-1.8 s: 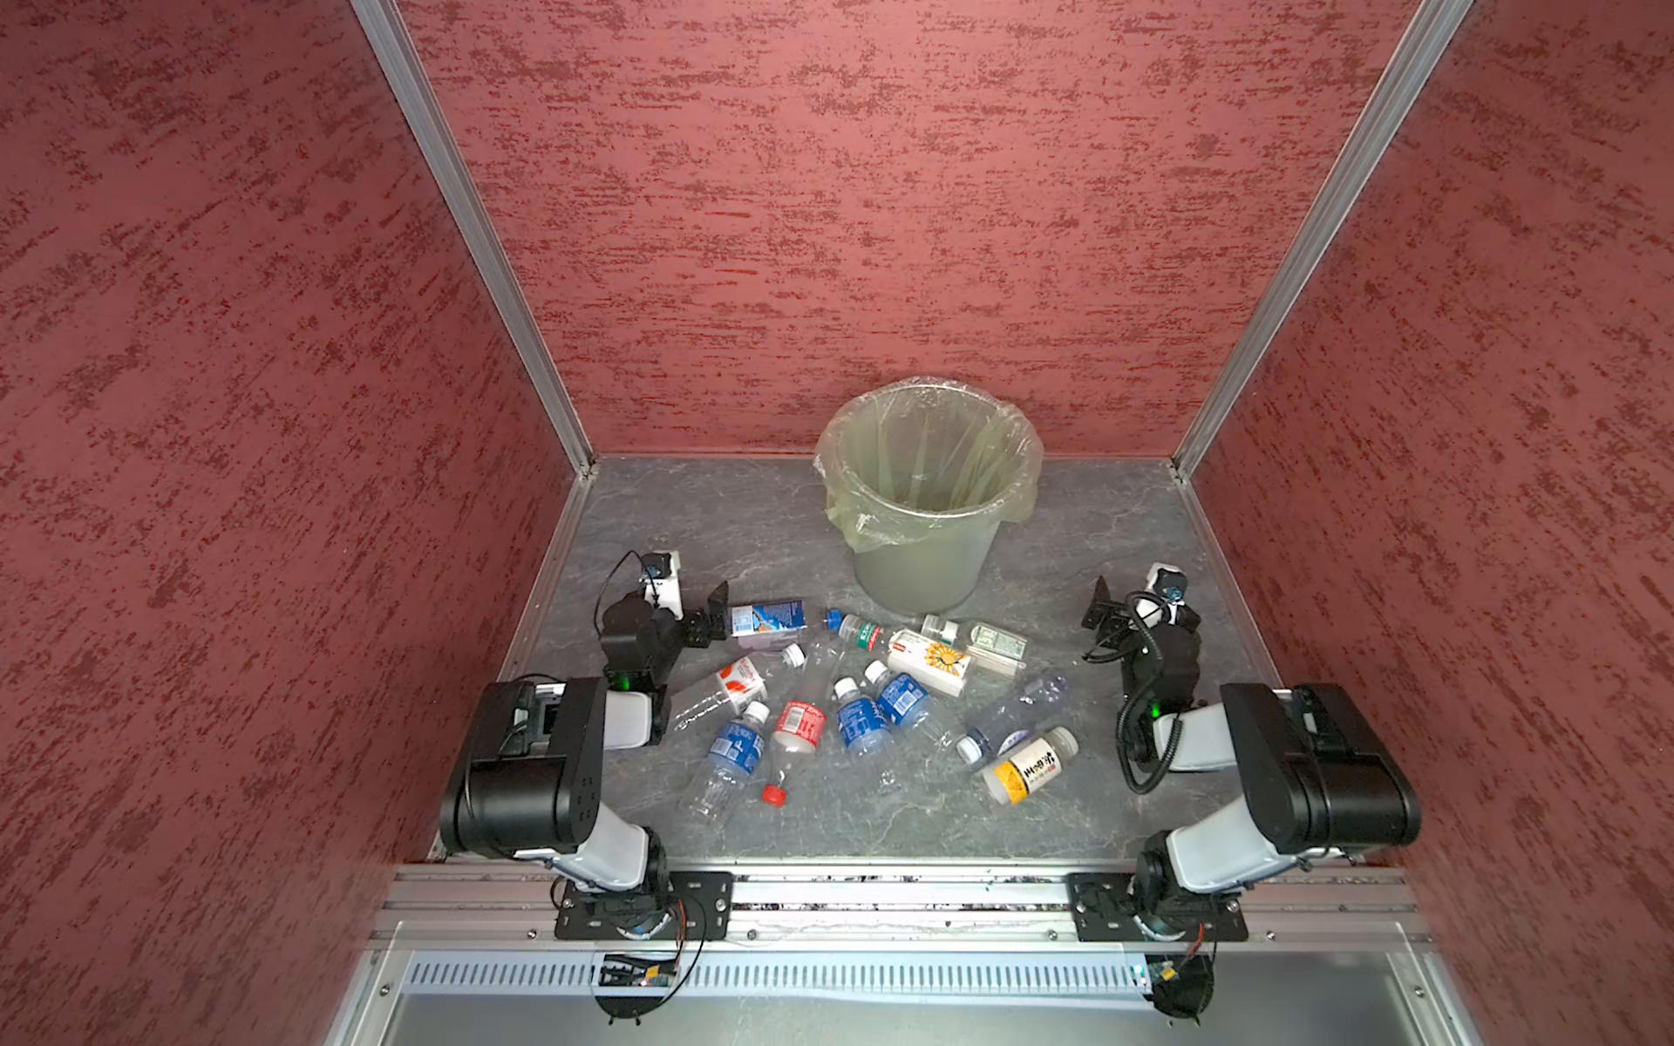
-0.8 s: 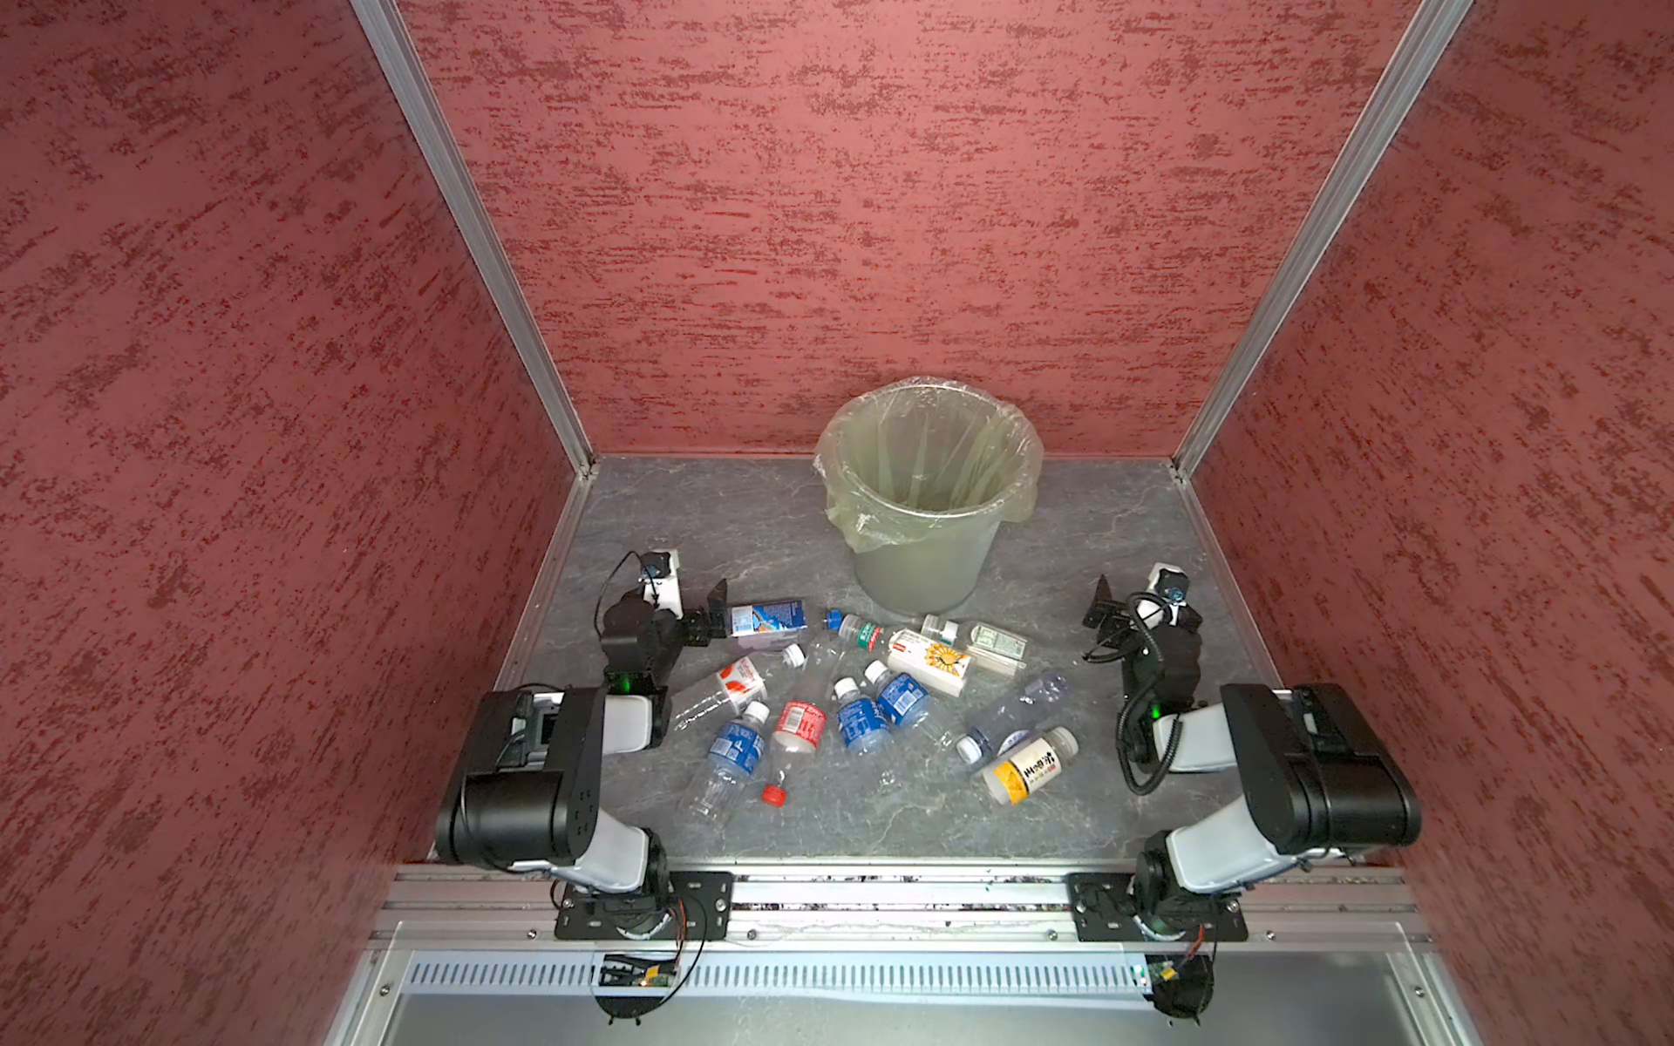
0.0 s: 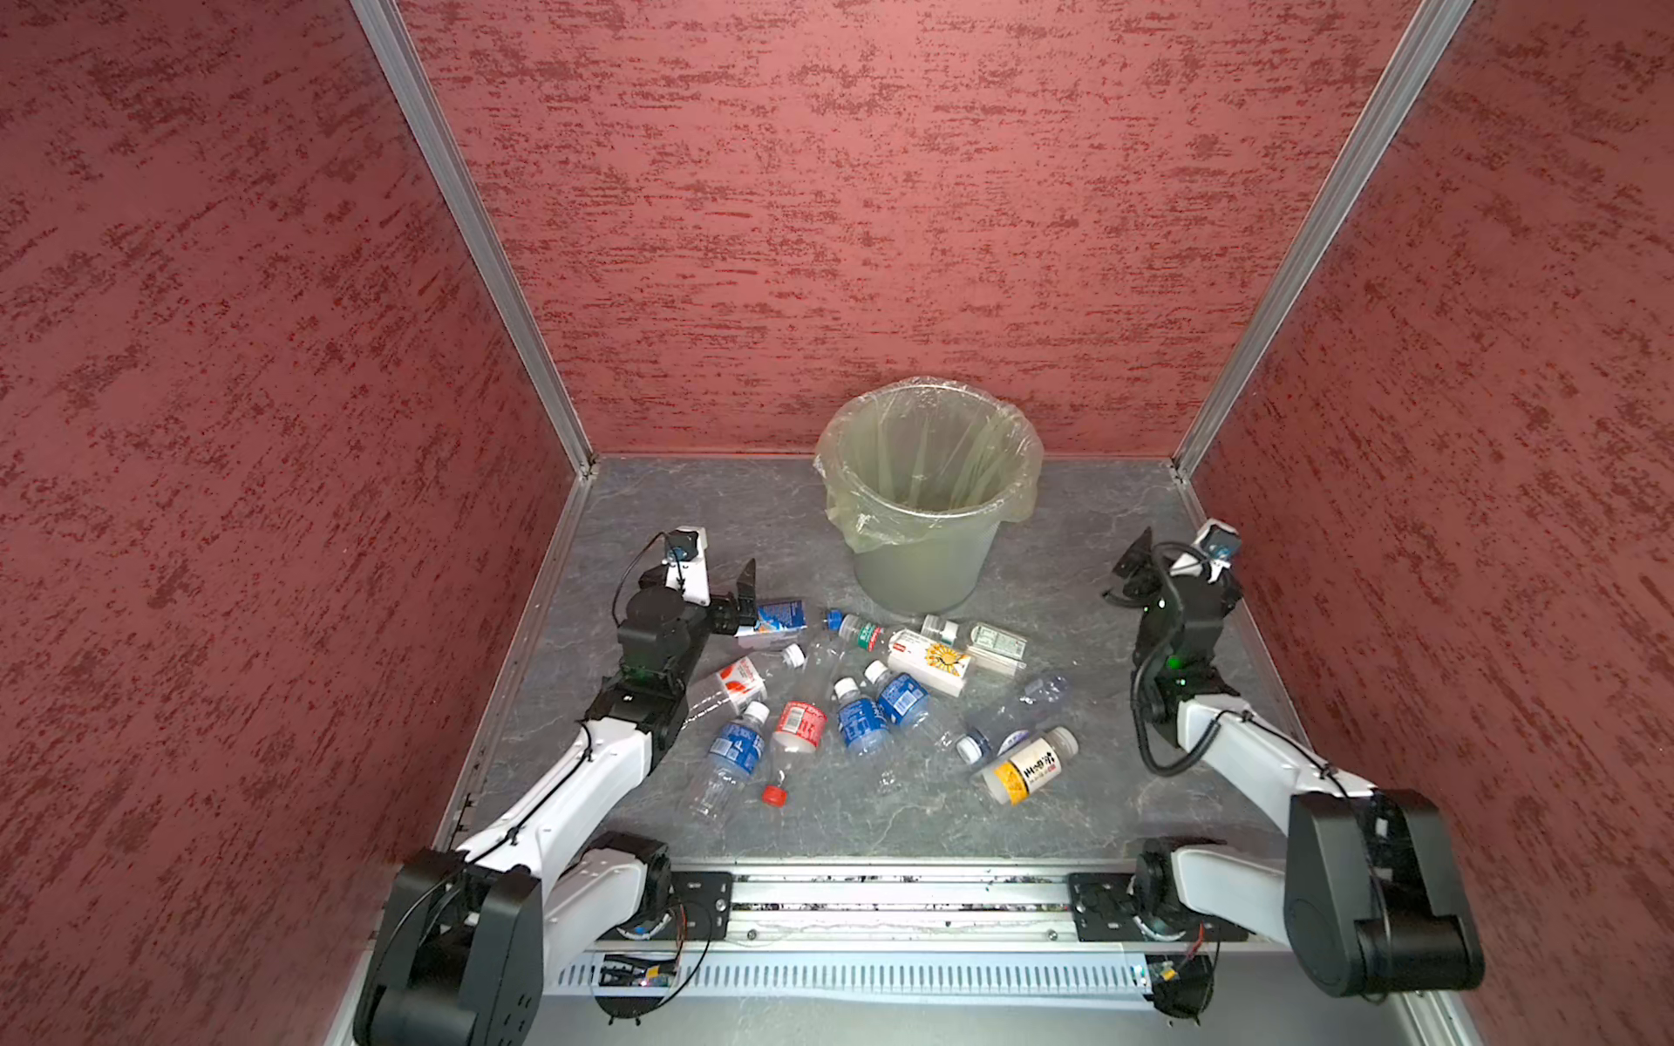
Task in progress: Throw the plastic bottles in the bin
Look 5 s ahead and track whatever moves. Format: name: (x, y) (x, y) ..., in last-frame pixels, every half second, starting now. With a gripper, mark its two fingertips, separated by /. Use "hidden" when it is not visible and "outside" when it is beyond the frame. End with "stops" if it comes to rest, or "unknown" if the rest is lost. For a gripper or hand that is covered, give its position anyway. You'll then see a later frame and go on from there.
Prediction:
robot's left gripper: (684, 557)/(751, 562) (678, 595)/(745, 590) (689, 640)/(758, 639) (704, 638)/(772, 648) (717, 633)/(782, 649) (727, 643)/(790, 666) (721, 651)/(783, 674) (721, 659)/(781, 683) (725, 662)/(782, 687) (727, 664)/(778, 684) (738, 670)/(779, 686)
robot's right gripper: (1150, 531)/(1217, 562) (1131, 535)/(1197, 571) (1077, 568)/(1146, 590) (1067, 583)/(1136, 601) (1062, 586)/(1131, 603) (1056, 587)/(1124, 602) stops

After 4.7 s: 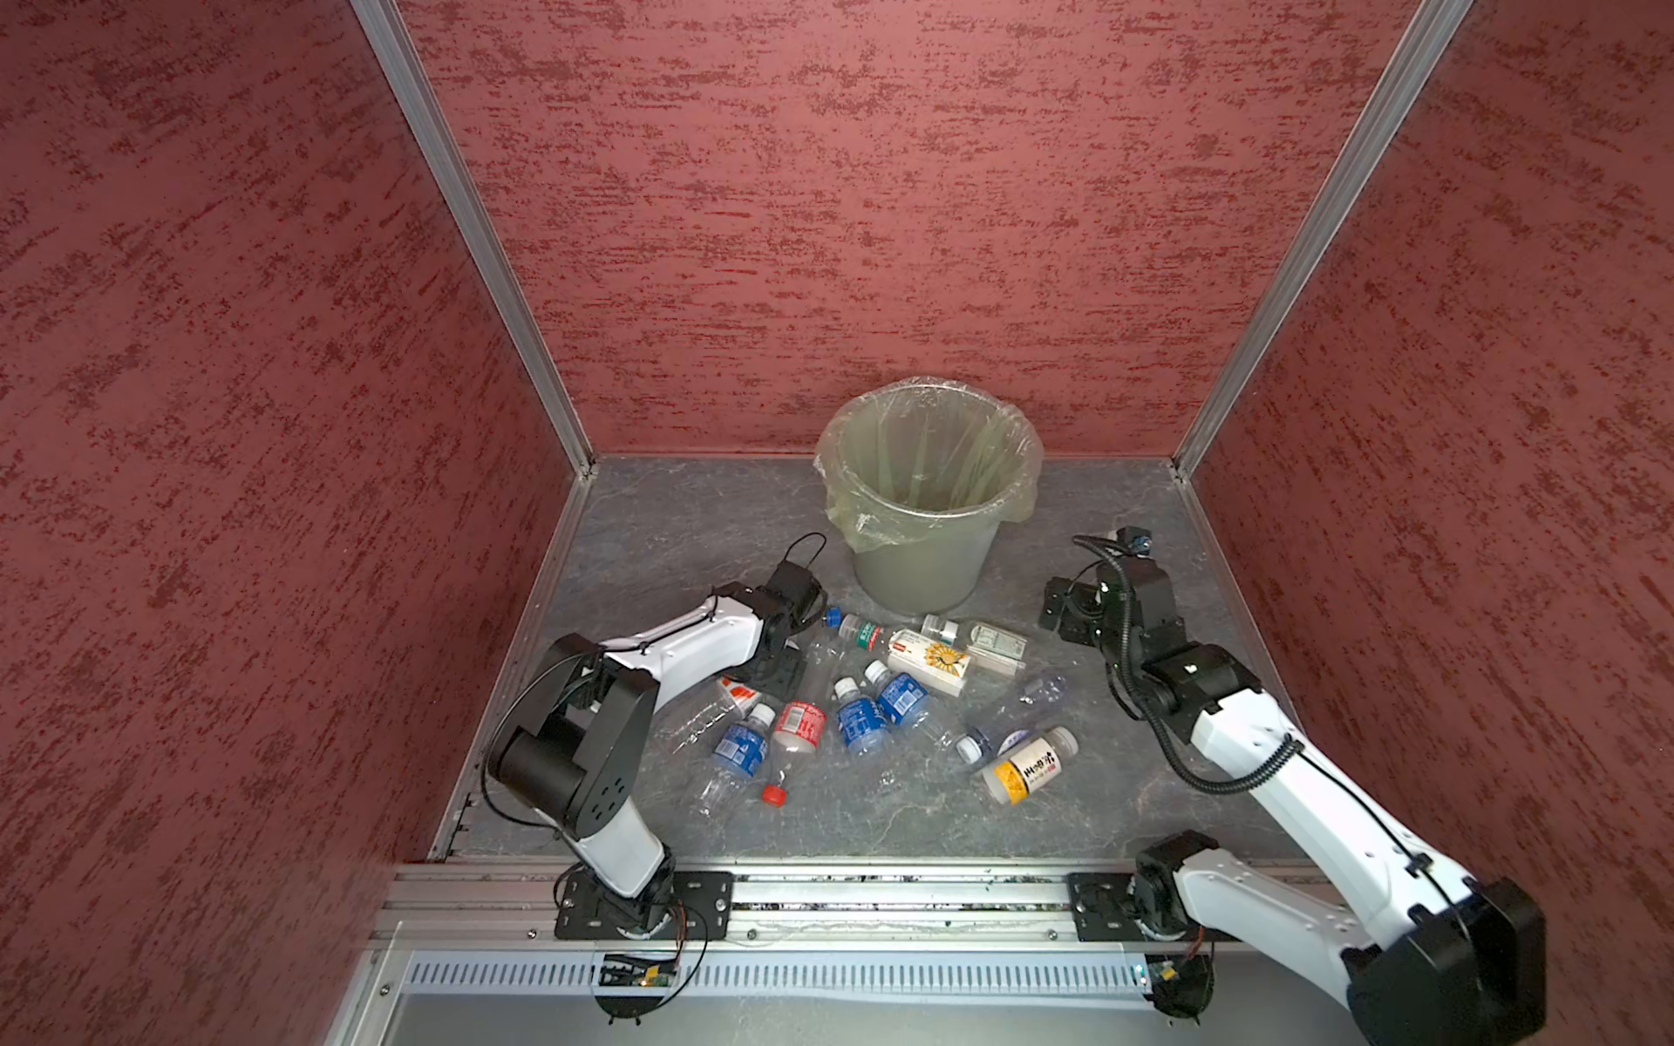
clear bottle with red-white label: (727, 703) (730, 706) (725, 698) (717, 688) (730, 662) (746, 641) (801, 527) (887, 476) hidden hidden hidden
robot's left gripper: (732, 667)/(781, 687) (741, 662)/(777, 677) (733, 637)/(767, 649) (720, 623)/(755, 631) (721, 614)/(755, 620) (722, 600)/(755, 610) (777, 463)/(816, 476) (849, 329)/(910, 337) (779, 372)/(846, 382) (734, 502)/(801, 507) (724, 588)/(787, 591)
robot's right gripper: (1048, 587)/(1115, 601) (1045, 587)/(1113, 601) (1042, 589)/(1109, 601) (1038, 589)/(1106, 601) (1027, 589)/(1096, 596) (1017, 595)/(1086, 600) (1022, 594)/(1092, 599) (1026, 590)/(1096, 597) (1015, 602)/(1085, 605) (959, 624)/(1026, 609) (927, 644)/(986, 614)

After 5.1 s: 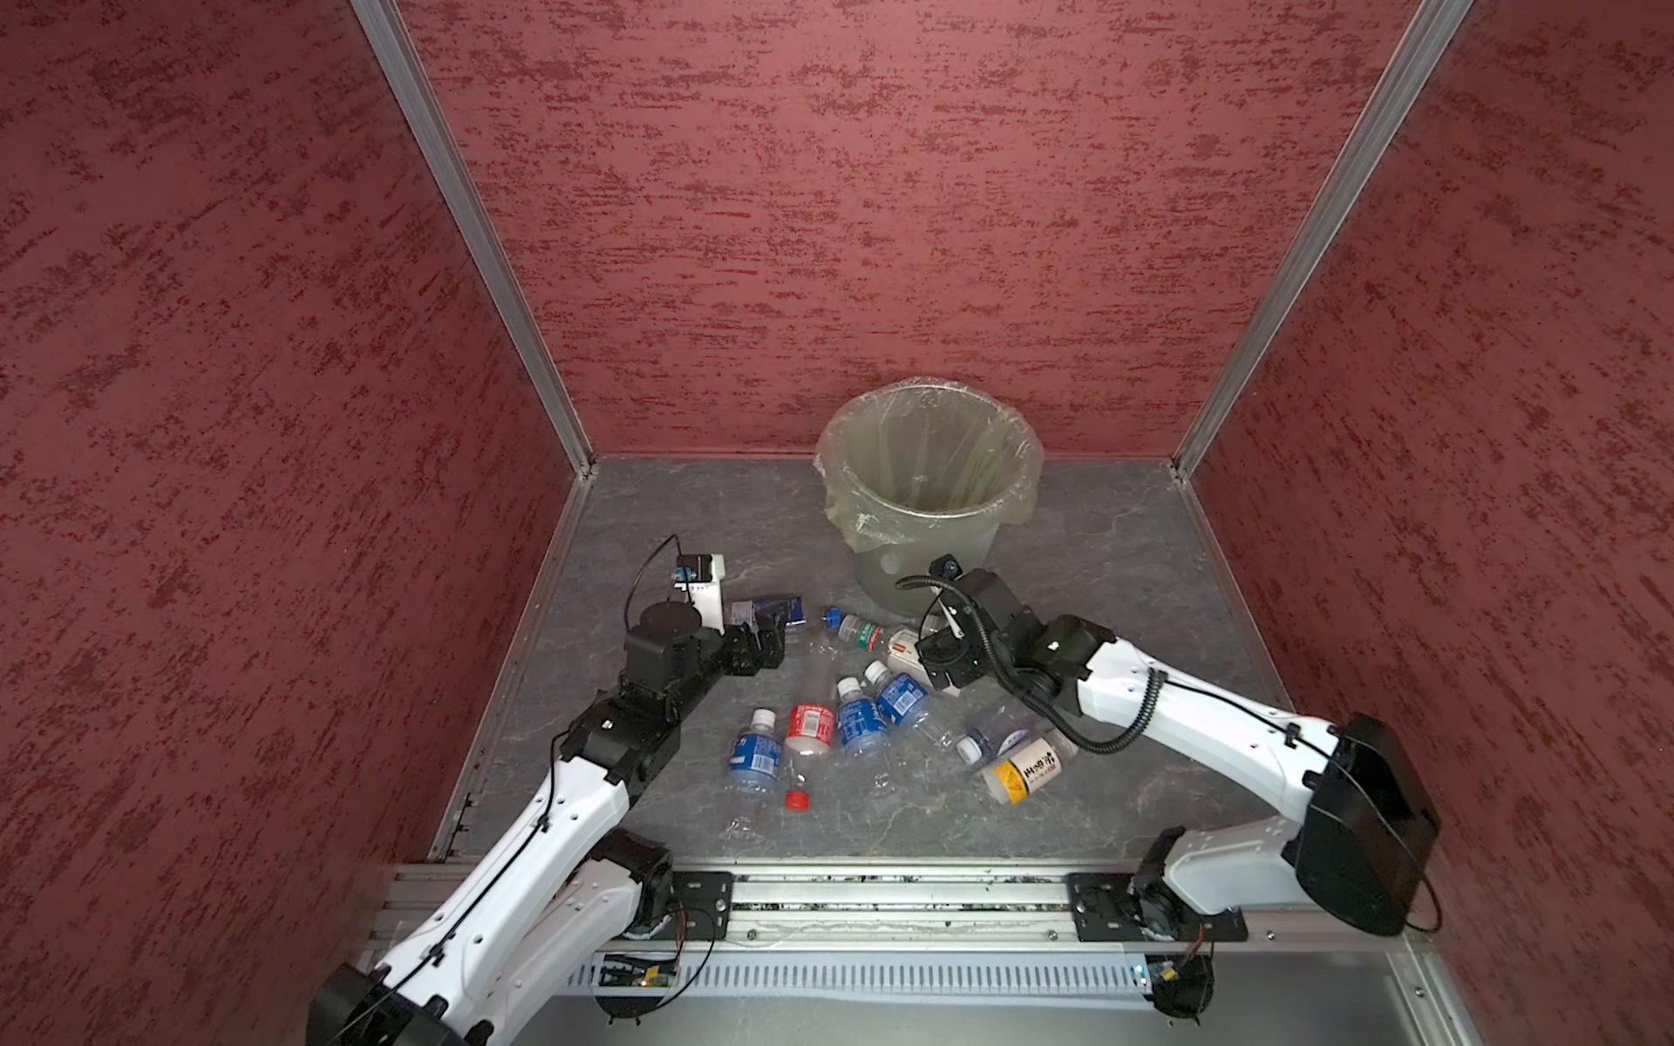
white-label bottle with green band: (913, 654) (913, 654) (910, 654) (907, 653) (905, 648) (905, 646) (905, 635) (905, 631) (921, 624) (955, 604) (976, 535)
robot's right gripper: (924, 650)/(980, 618) (911, 674)/(955, 644) (902, 667)/(942, 637) (902, 667)/(936, 640) (896, 668)/(931, 639) (901, 666)/(925, 644) (904, 647)/(929, 626) (903, 645)/(929, 624) (905, 658)/(931, 635) (924, 658)/(954, 635) (975, 614)/(1011, 599)

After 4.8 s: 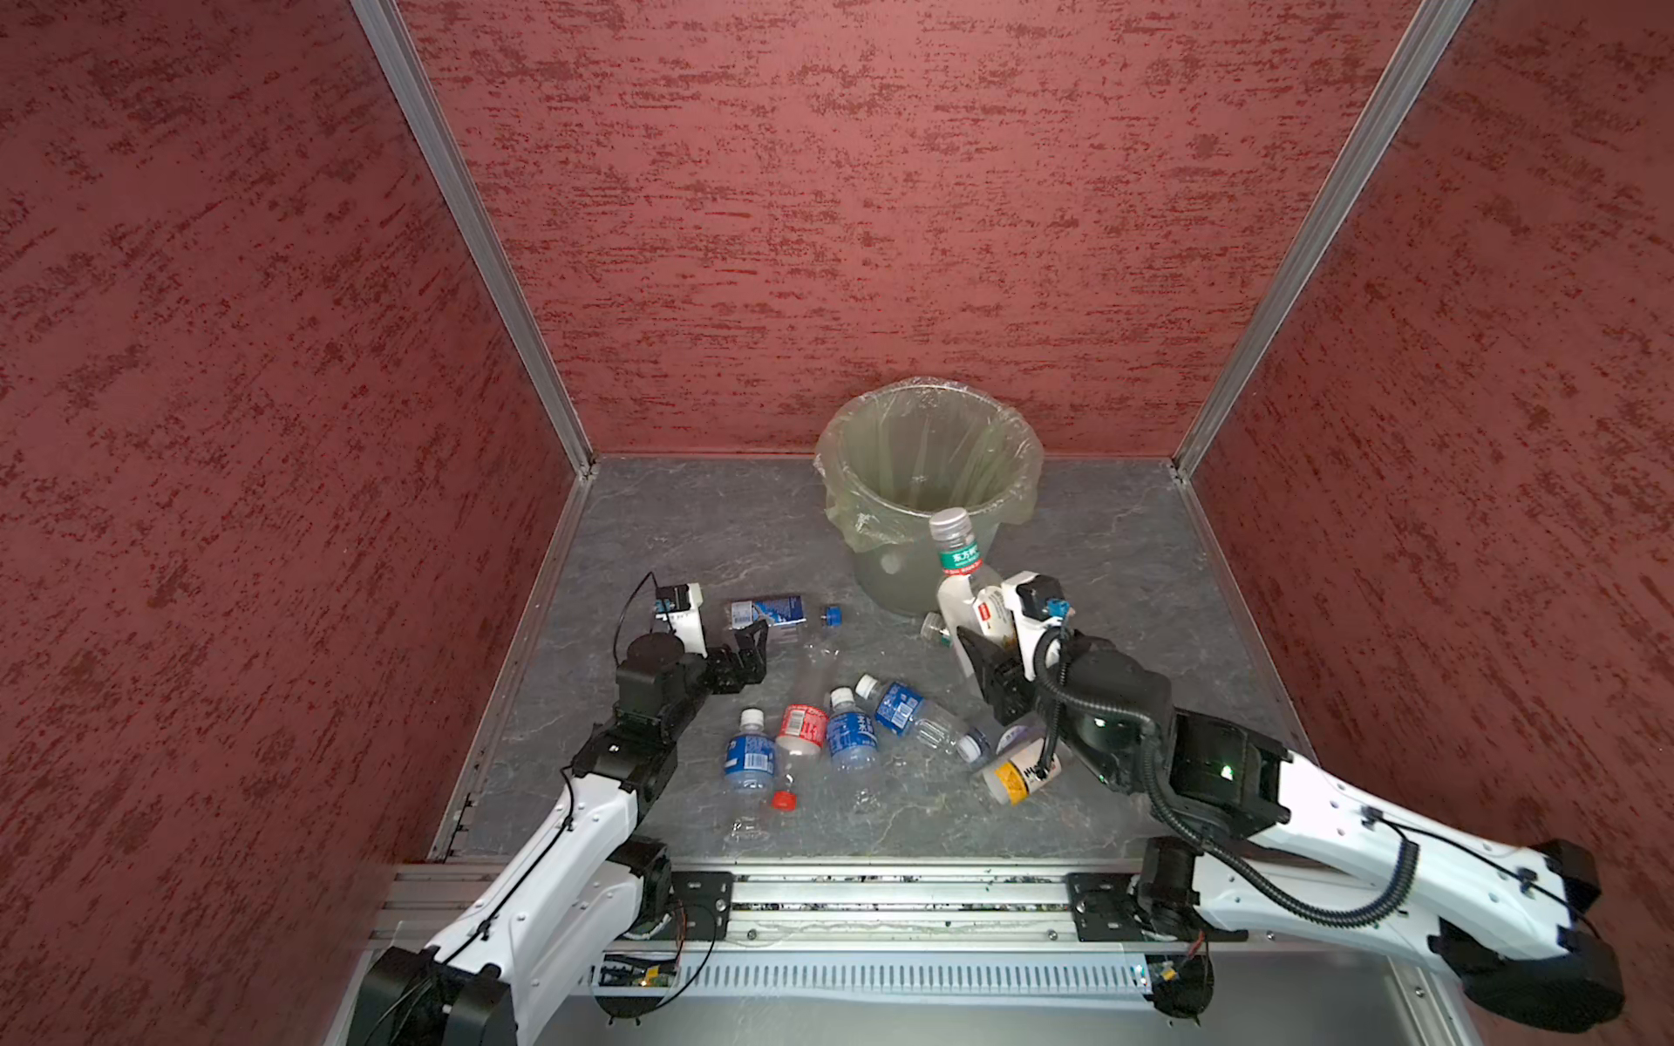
white-label bottle with green band: (973, 594) (979, 468) (935, 469) hidden hidden hidden hidden hidden hidden hidden hidden
robot's left gripper: (706, 629)/(764, 625) (707, 630)/(765, 625) (705, 628)/(763, 623) (706, 628)/(763, 623) (710, 632)/(767, 626) (715, 618)/(775, 614) (743, 591)/(807, 596) (743, 589)/(804, 606) (734, 601)/(795, 618) (739, 610)/(798, 626) (737, 618)/(793, 632)
robot's right gripper: (960, 631)/(994, 613) (966, 560)/(1008, 546) (929, 392)/(1004, 384) (970, 396)/(1049, 388) (983, 440)/(1061, 432) (1005, 498)/(1079, 492) (1010, 546)/(1082, 541) stops

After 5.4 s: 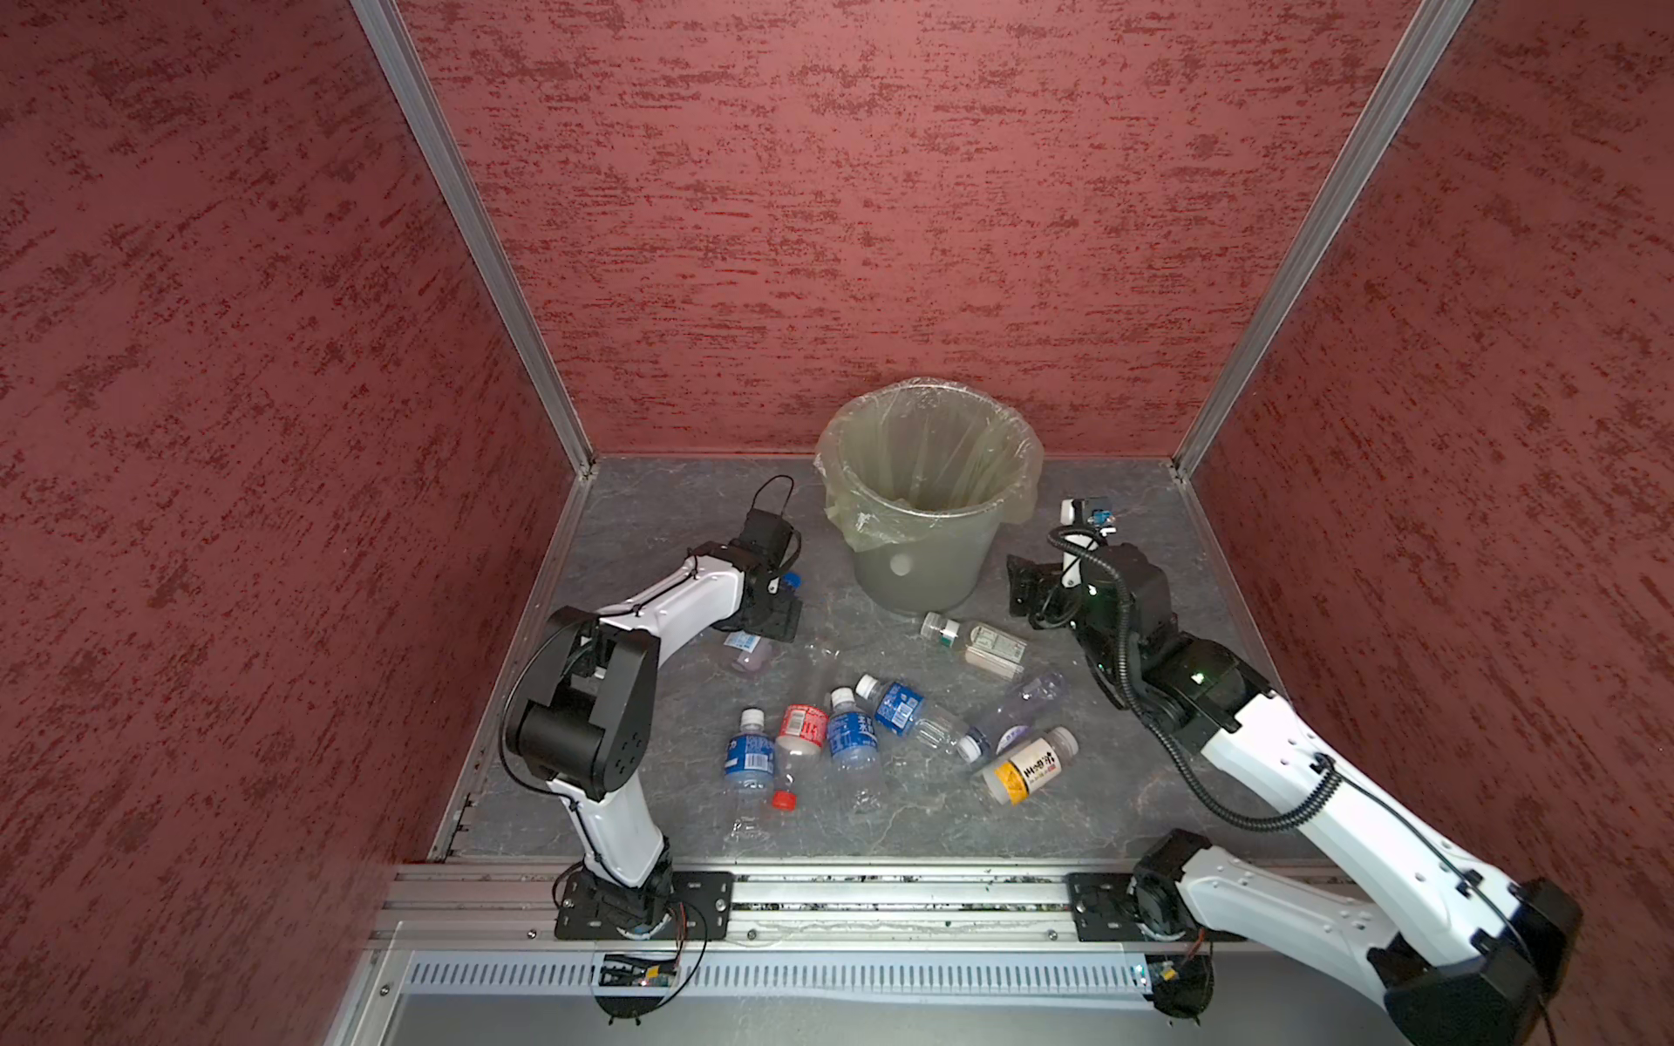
blue-capped clear bottle: (764, 625) (761, 621) (757, 611) (754, 600) (761, 601) (761, 595) (796, 502) (897, 417) (961, 479) stops
robot's left gripper: (735, 616)/(785, 627) (743, 620)/(779, 627) (739, 610)/(773, 613) (736, 606)/(770, 606) (746, 606)/(778, 608) (745, 613)/(774, 622) (763, 535)/(792, 544) (851, 384)/(904, 387) (817, 388)/(874, 397) (777, 459)/(834, 465) (753, 520)/(812, 522)
robot's right gripper: (1012, 559)/(1076, 555) (1017, 560)/(1073, 557) (1023, 565)/(1076, 562) (1022, 576)/(1074, 573) (1019, 590)/(1071, 588) (1017, 594)/(1069, 592) (1016, 593)/(1069, 592) (1023, 596)/(1077, 596) (1015, 601)/(1071, 600) (992, 613)/(1048, 607) (972, 620)/(1025, 611)

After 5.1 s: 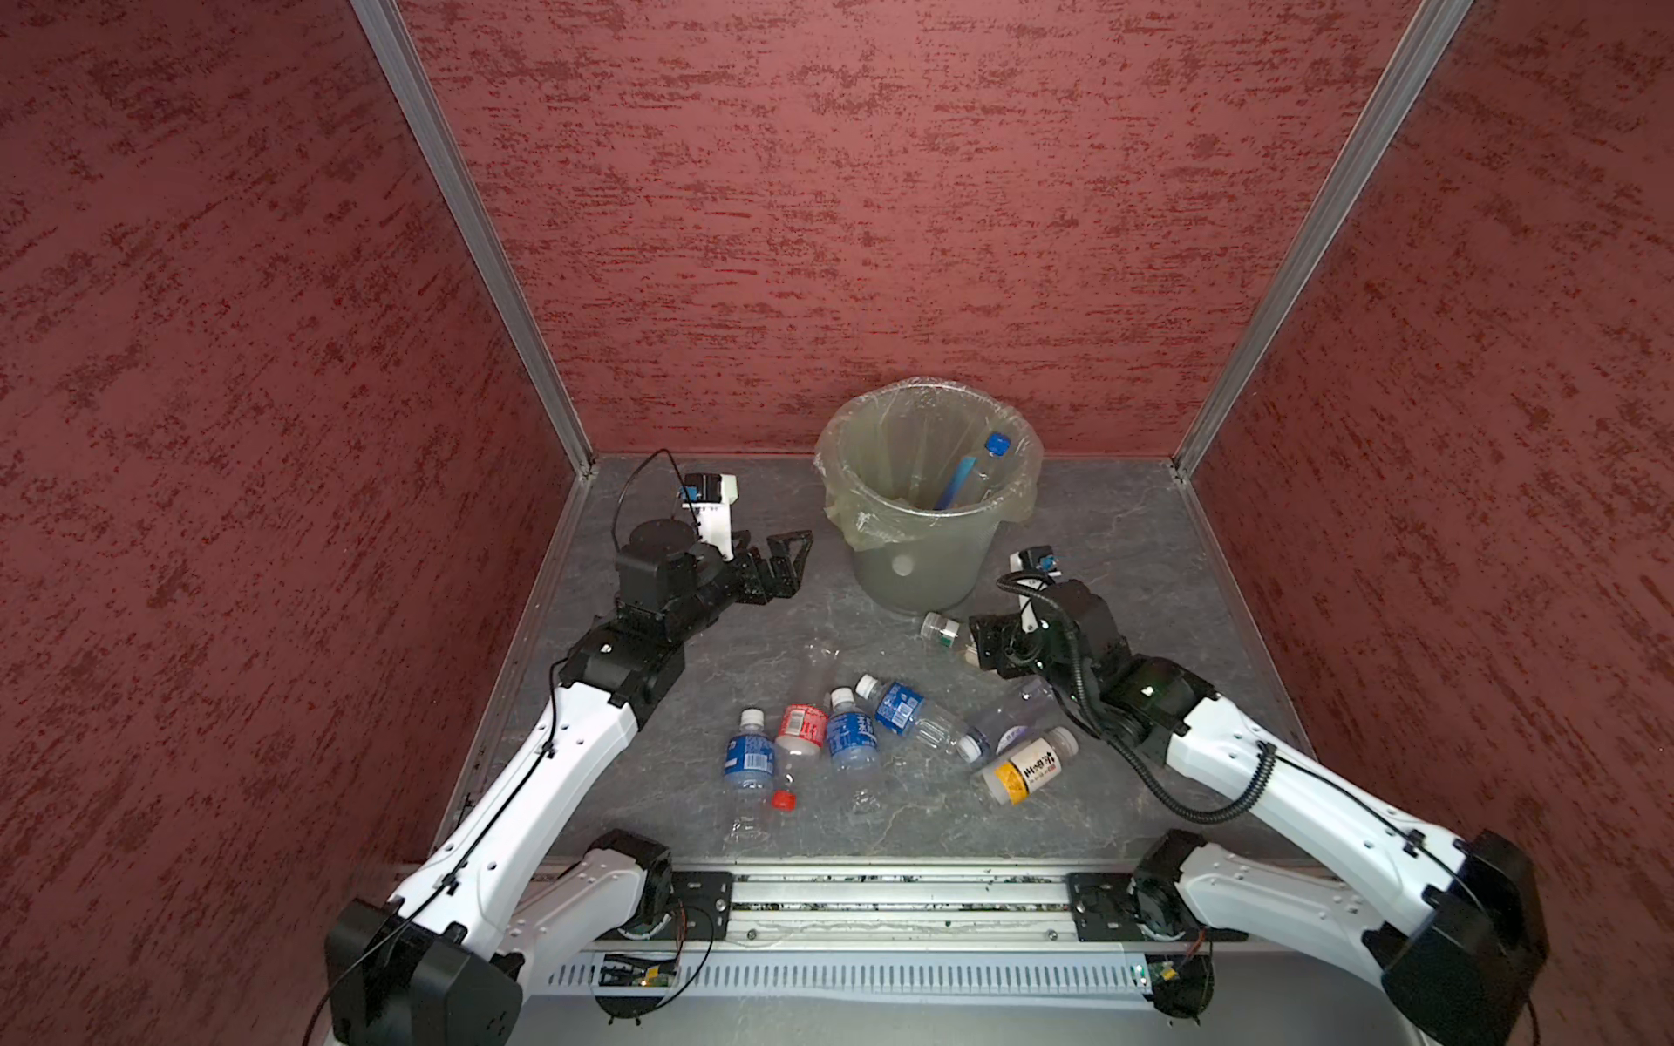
red-label bottle with red cap: (803, 724) (803, 724) (803, 724) (803, 724) (803, 724) (801, 724) (796, 722) (783, 712) (775, 698) (760, 686) (748, 680)
robot's left gripper: (750, 533)/(809, 535) (767, 598)/(828, 604) (776, 637)/(840, 648) (775, 662)/(833, 673) (782, 674)/(835, 684) (784, 675)/(832, 684) (785, 676)/(823, 682) (780, 668)/(807, 669) (767, 641)/(793, 640) (747, 633)/(773, 633) (719, 615)/(747, 618)

